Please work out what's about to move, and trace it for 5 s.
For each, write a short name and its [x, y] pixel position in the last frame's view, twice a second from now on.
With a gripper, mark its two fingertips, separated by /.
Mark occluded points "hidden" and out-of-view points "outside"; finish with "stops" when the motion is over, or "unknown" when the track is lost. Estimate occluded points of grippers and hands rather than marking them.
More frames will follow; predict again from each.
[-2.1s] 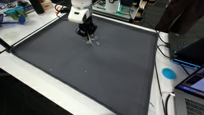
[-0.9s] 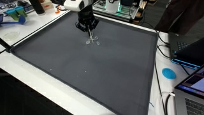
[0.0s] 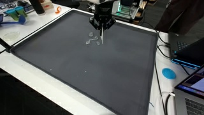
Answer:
flat white blade tool: [102, 36] [105, 35] [105, 35] [110, 31] [113, 25] [112, 23] [112, 22] [112, 22] [111, 21] [106, 23] [100, 24]
teal egg-shaped object: hidden hidden hidden hidden [7, 35] [6, 32] [2, 30] hidden hidden hidden hidden
clear plastic dish: [11, 36] [11, 36] [11, 36] [11, 36] [11, 36] [10, 32] [9, 30] stops
gripper: [101, 35]/[101, 35] [103, 35]/[104, 35] [104, 35]/[104, 35] [108, 30]/[109, 30] [111, 25]/[111, 25] [110, 22]/[110, 22] [110, 22]/[111, 23] [110, 22]/[110, 23] [108, 22]/[109, 22] [107, 23]/[107, 23] [100, 25]/[101, 25]

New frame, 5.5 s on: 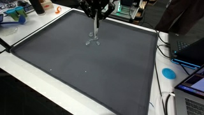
flat white blade tool: [96, 25] [93, 25] [93, 24] [95, 23] [97, 25] [99, 26] [100, 26] [102, 26] [103, 26] [104, 26] [103, 24]
clear plastic dish: [9, 31] [9, 32] [9, 33] [9, 33] [11, 35] [10, 34] [9, 33] [8, 31] [9, 33] [11, 36] [11, 36]
gripper: [96, 27]/[97, 27] [94, 27]/[95, 27] [95, 27]/[96, 27] [97, 27]/[98, 26] [99, 28]/[99, 28] [101, 29]/[101, 29] [102, 29]/[103, 29] [103, 28]/[103, 28] [105, 28]/[105, 28] [105, 27]/[106, 27] [103, 26]/[104, 26]

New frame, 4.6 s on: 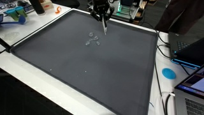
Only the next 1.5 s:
flat white blade tool: [104, 26] [102, 23] [100, 19] [101, 15]
gripper: [105, 27]/[105, 27] [103, 25]/[103, 25] [101, 20]/[101, 21] [101, 16]/[102, 16]

